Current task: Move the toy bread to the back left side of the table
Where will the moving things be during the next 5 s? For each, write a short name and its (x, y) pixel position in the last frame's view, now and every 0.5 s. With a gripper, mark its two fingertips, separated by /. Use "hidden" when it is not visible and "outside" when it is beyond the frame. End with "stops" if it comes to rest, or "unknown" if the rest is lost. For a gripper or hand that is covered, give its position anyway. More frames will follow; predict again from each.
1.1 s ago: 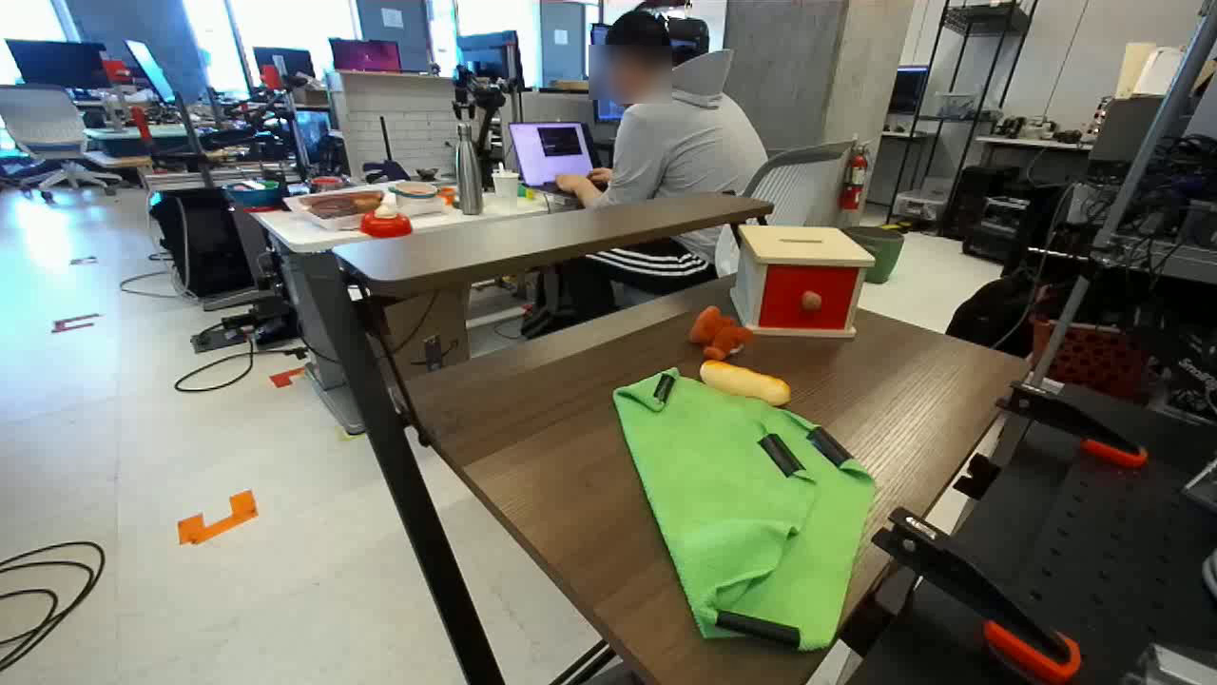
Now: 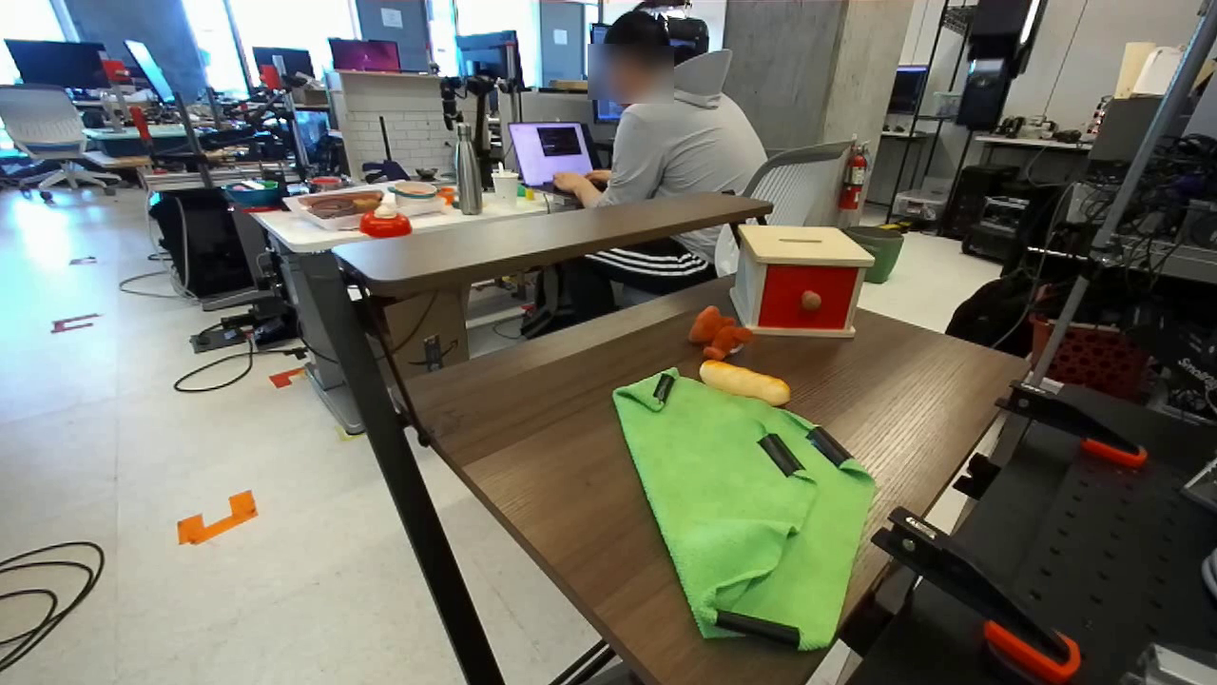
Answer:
toy bread roll: (745, 382) (745, 382) (745, 382) (745, 382) (745, 382) (745, 381) (741, 364) (729, 329) (681, 333) (625, 347) (583, 361)
gripper: (982, 131)/(975, 128) (889, 222)/(870, 241) (864, 282)/(846, 307) (829, 319)/(806, 345) (790, 348)/(758, 373) (769, 374)/(744, 393) (751, 371)/(737, 380) (746, 335)/(732, 343) (675, 301)/(659, 309) (626, 332)/(608, 342) (593, 372)/(575, 384)

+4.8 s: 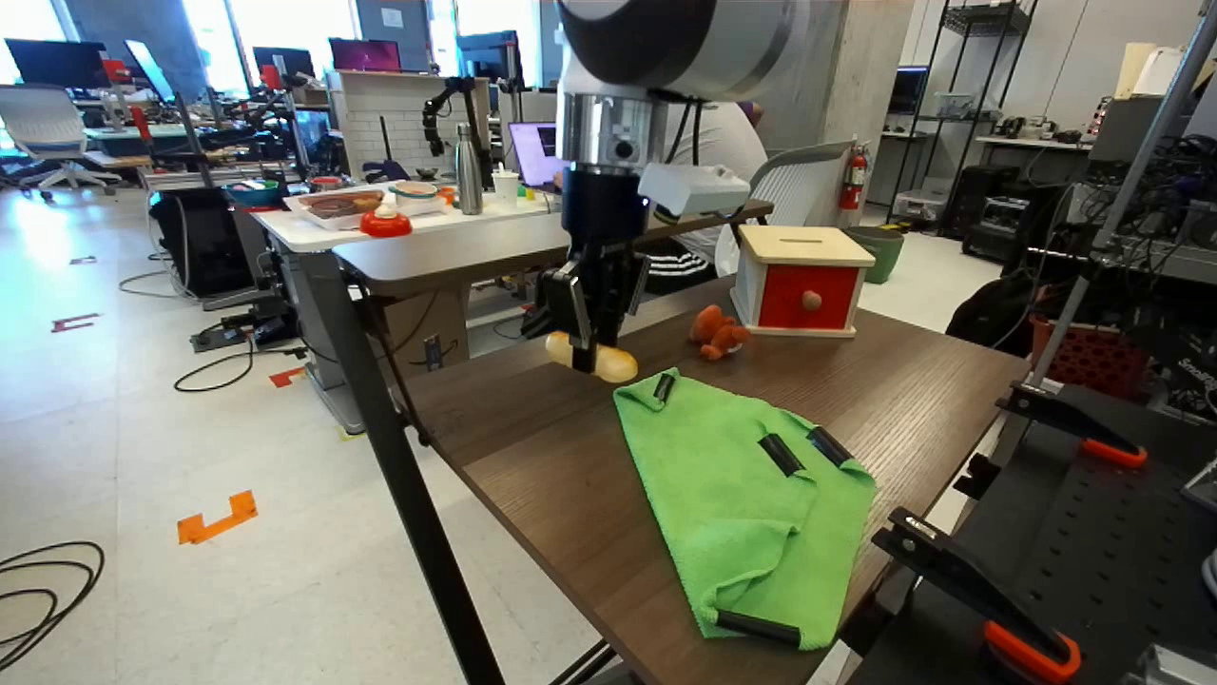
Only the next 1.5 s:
toy bread roll: (591, 356) (570, 369) (557, 377) (557, 377)
gripper: (605, 357)/(587, 368) (574, 378)/(556, 390) (575, 366)/(536, 390) (587, 318)/(533, 343)

